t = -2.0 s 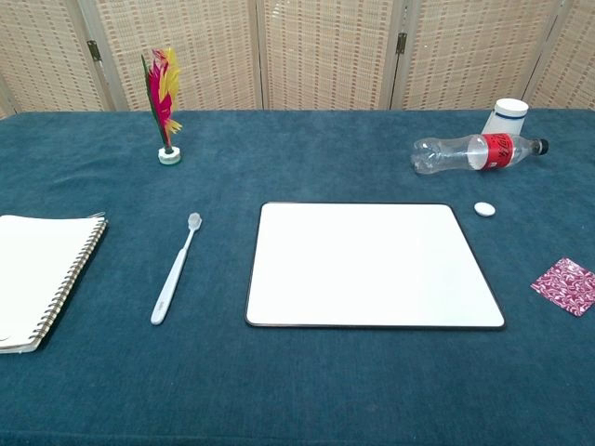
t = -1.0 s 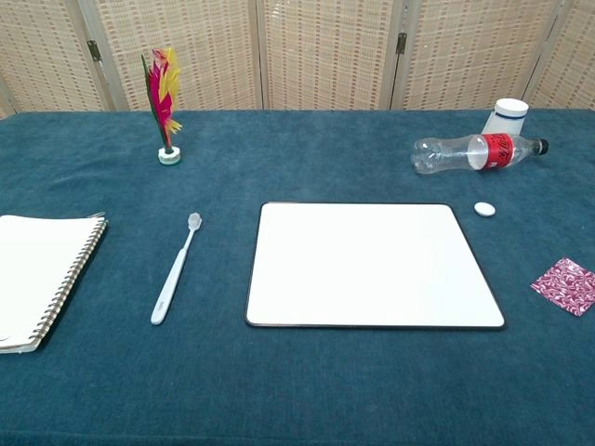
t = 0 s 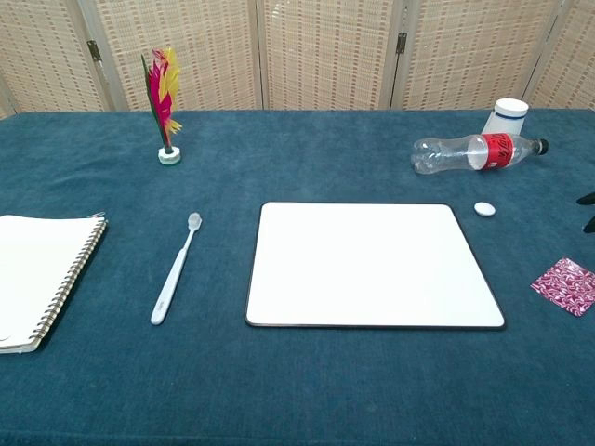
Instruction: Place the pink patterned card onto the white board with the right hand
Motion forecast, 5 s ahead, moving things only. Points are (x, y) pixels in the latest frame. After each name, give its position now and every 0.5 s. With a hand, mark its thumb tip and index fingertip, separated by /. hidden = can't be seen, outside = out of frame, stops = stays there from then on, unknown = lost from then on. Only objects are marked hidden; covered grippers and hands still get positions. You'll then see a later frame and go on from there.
pink patterned card: (570, 285) (570, 285) (570, 285) (570, 285) (570, 285) (563, 277) (509, 246) (418, 234) (403, 240) stops
right robot hand: (593, 269)/(585, 230) (593, 284)/(562, 245) (593, 290)/(549, 249) (593, 294)/(547, 260) (593, 293)/(545, 264) (587, 285)/(544, 259) (533, 257)/(500, 226) (439, 245)/(408, 216) (437, 242)/(392, 194) (470, 225)/(424, 170) (507, 213)/(477, 176)

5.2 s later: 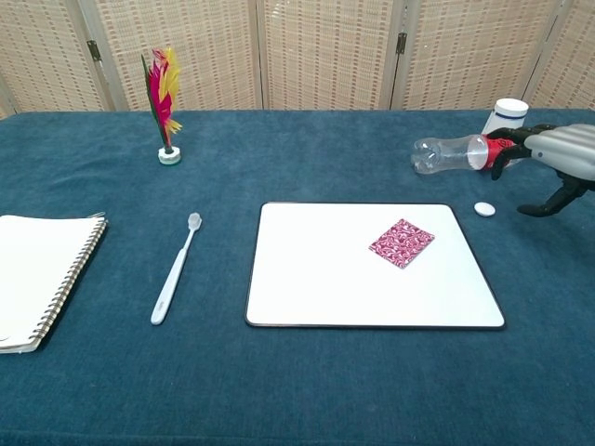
small white round magnet: (484, 209) (484, 209) (484, 209) (485, 210) (484, 201) (457, 206) (422, 223) (409, 231) stops
right robot hand: (520, 209)/(495, 177) (508, 218)/(484, 190) (500, 221)/(480, 194) (493, 221)/(478, 200) (487, 211)/(477, 194) (461, 217)/(450, 198) (426, 234)/(414, 215) (421, 236)/(391, 195) outside outside outside

